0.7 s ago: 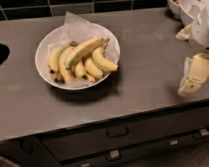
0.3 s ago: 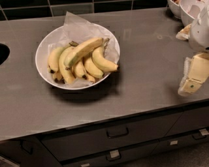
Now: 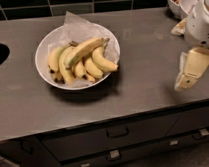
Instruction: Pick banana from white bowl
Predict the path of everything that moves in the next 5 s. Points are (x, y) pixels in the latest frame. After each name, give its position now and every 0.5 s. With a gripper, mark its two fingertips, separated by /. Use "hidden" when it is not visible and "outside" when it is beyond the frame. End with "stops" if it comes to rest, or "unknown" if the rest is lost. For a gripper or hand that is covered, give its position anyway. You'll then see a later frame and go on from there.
robot gripper: (178, 89)/(172, 32) (164, 76)/(151, 18) (144, 67)/(125, 9) (123, 62)/(98, 5) (114, 60)/(89, 4) (107, 57)/(85, 3) (101, 55)/(82, 3) (98, 55)/(76, 8) (95, 57)/(75, 18) (94, 59)/(77, 30) (93, 61)/(77, 35)

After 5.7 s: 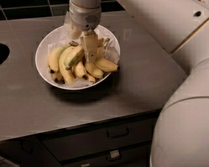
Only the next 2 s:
robot gripper: (90, 62)/(74, 38) (87, 61)/(73, 40) (85, 62)/(71, 42) (84, 61)/(72, 43) (84, 58)/(75, 46)

